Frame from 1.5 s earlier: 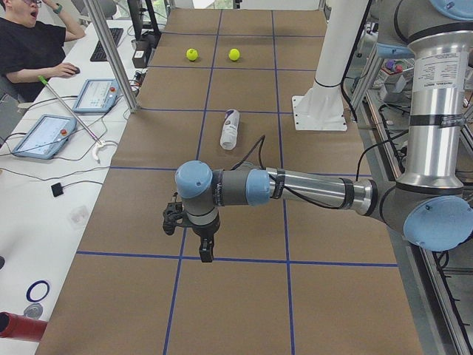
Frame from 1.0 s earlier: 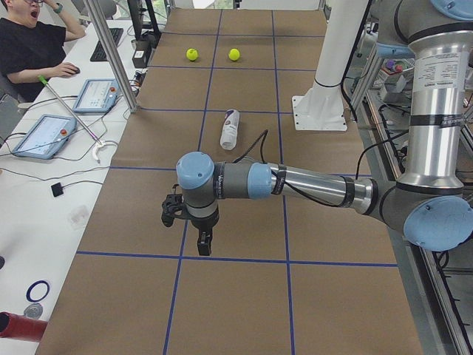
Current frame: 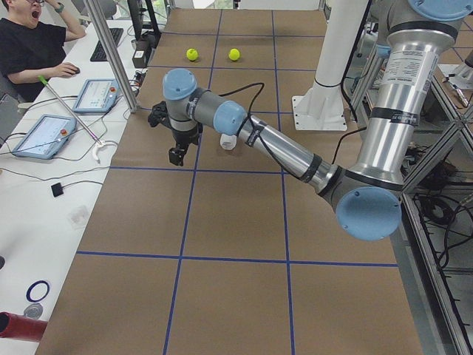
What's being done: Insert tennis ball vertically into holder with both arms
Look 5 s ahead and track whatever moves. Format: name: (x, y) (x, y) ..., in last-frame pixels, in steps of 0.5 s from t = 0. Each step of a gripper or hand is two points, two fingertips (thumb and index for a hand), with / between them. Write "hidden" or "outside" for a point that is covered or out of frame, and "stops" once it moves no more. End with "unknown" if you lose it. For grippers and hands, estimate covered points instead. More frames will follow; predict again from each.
robot's left gripper: (181, 166)/(195, 147) (200, 110)/(217, 100) (223, 90)/(240, 84) (221, 96)/(238, 94) (226, 103)/(243, 103) (224, 105)/(241, 106) (226, 108)/(242, 109) (226, 110)/(243, 111) (225, 113)/(241, 114) (224, 116)/(240, 117) (225, 117)/(238, 118)

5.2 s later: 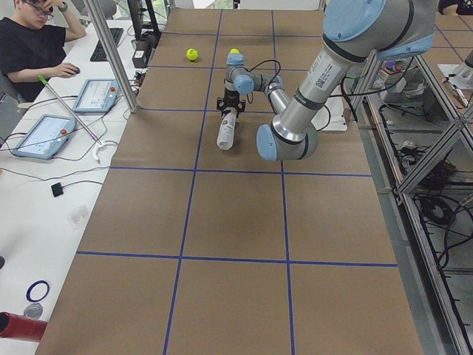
white tennis ball can: (227, 129) (224, 112) (222, 94) (220, 76) (218, 82) (216, 89) (214, 95) (215, 96) (216, 97) stops
human hand on the left: (72, 67)/(79, 71) (72, 67)/(79, 71) (72, 67)/(79, 71) (72, 67)/(79, 71) (71, 66)/(77, 70) (70, 65)/(76, 69) (70, 64)/(74, 68) (53, 54)/(58, 59) (44, 49)/(48, 55) (50, 56)/(54, 61) (55, 59)/(58, 64)
human hand on the right: (44, 7)/(38, 1) (45, 6)/(38, 1) (46, 6)/(39, 1) (47, 6)/(40, 1) (48, 5)/(42, 1) (49, 3)/(44, 0) (50, 2)/(46, 0) (48, 16)/(45, 12) (51, 30)/(50, 27) (66, 44)/(70, 46) (73, 53)/(78, 57)
robot's left gripper: (223, 116)/(237, 117) (220, 92)/(234, 94) (217, 66)/(230, 63) (207, 53)/(219, 47) (206, 69)/(218, 62) (205, 79)/(218, 72) (204, 80)/(216, 73) (205, 83)/(217, 76) (204, 83)/(218, 75) (205, 75)/(220, 66) (197, 59)/(213, 51)
robot's right gripper: (237, 8)/(239, 4) (237, 8)/(239, 4) (237, 7)/(239, 3) (237, 7)/(238, 3) (236, 6)/(238, 2) (236, 6)/(238, 2) (236, 7)/(238, 2) (236, 6)/(238, 2) (236, 6)/(237, 2) (236, 6)/(237, 2) (230, 3)/outside

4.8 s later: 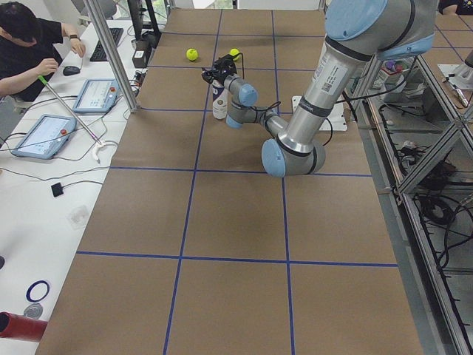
yellow tennis ball: (234, 55) (234, 55) (234, 55) (234, 55) (234, 55) (234, 55) (234, 55) (233, 53) (230, 49) (226, 46) (221, 43)
human hand on the left: (54, 60)/(58, 64) (56, 58)/(59, 62) (57, 57)/(61, 60) (54, 54)/(57, 58) (49, 52)/(52, 55) (47, 52)/(51, 54) (46, 52)/(49, 54) (44, 53)/(48, 56) (43, 55)/(47, 58) (44, 52)/(49, 54) (45, 49)/(50, 51)
human hand on the right: (75, 53)/(81, 57) (69, 53)/(72, 58) (63, 53)/(63, 58) (59, 51)/(57, 56) (55, 49)/(52, 52) (53, 48)/(51, 51) (52, 47)/(49, 50) (56, 47)/(53, 50) (60, 48)/(58, 51) (59, 52)/(58, 56) (57, 56)/(58, 60)
robot's left gripper: (202, 66)/(217, 57) (192, 59)/(207, 51) (180, 73)/(196, 64) (174, 80)/(190, 70) (174, 82)/(190, 73) (174, 83)/(190, 74) (174, 84)/(190, 74) (174, 86)/(190, 76) (178, 96)/(194, 86) (190, 112)/(206, 103) (210, 115)/(223, 107)
robot's right gripper: (233, 4)/(234, 0) (227, 6)/(228, 2) (227, 27)/(230, 21) (236, 45)/(236, 37) (234, 50)/(234, 43) (236, 54)/(235, 46) (236, 56)/(235, 48) (236, 56)/(234, 50) (232, 51)/(231, 46) (226, 44)/(226, 40) (220, 41)/(221, 38)

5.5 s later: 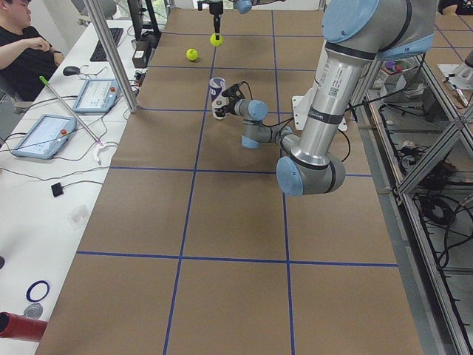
yellow tennis ball: (217, 40) (215, 39) (214, 39) (214, 38) (214, 38) (213, 38) (214, 41) (215, 44) (214, 49) (207, 57) (201, 65)
human hand on the left: (46, 47)/(51, 48) (62, 60)/(69, 62) (72, 69)/(80, 70) outside outside outside outside outside outside outside (46, 76)/(51, 89)
robot's left gripper: (216, 110)/(230, 101) (217, 109)/(230, 101) (218, 107)/(231, 99) (217, 109)/(230, 101) (217, 109)/(229, 101) (215, 107)/(228, 99) (214, 107)/(227, 99) (213, 104)/(225, 96) (210, 103)/(222, 96) (209, 102)/(219, 96) (209, 100)/(219, 94)
robot's right gripper: (218, 40)/(218, 37) (216, 39)/(216, 37) (215, 39)/(215, 36) (215, 38)/(215, 35) (215, 38)/(215, 35) (214, 38)/(215, 36) (214, 40)/(215, 38) (215, 43)/(216, 42) (216, 46)/(217, 45) (208, 54)/(210, 53) (201, 64)/(203, 62)

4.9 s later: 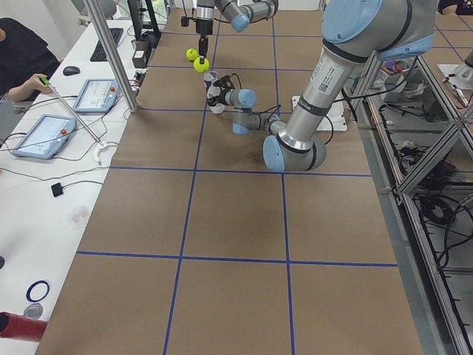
yellow tennis ball: (201, 64) (203, 66) (205, 67) (207, 69) (213, 103) stops
green-handled reacher stick: (77, 118) (52, 97) (28, 75) (3, 54) hidden hidden hidden hidden hidden hidden hidden
robot's right gripper: (201, 63)/(203, 60) (203, 69)/(205, 66) (204, 68)/(206, 66) (207, 68)/(208, 66) (208, 68)/(211, 65) (208, 67)/(211, 64) (196, 49)/(200, 47) (197, 42)/(197, 37) (198, 40)/(197, 34) (198, 41)/(196, 34) (194, 47)/(191, 39)

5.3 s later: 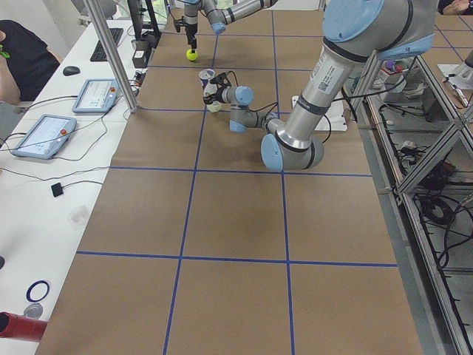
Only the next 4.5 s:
yellow tennis ball: (192, 55) (192, 55) (192, 54) (189, 49) (190, 48) (194, 49) (197, 49) (201, 55) (206, 63) (209, 69)
robot's right gripper: (193, 52)/(190, 44) (195, 57)/(191, 49) (194, 58)/(190, 51) (189, 53)/(187, 47) (186, 48)/(187, 44) (188, 50)/(190, 48) (192, 51)/(195, 51) (199, 53)/(202, 53) (205, 68)/(208, 66) (206, 70)/(209, 68)

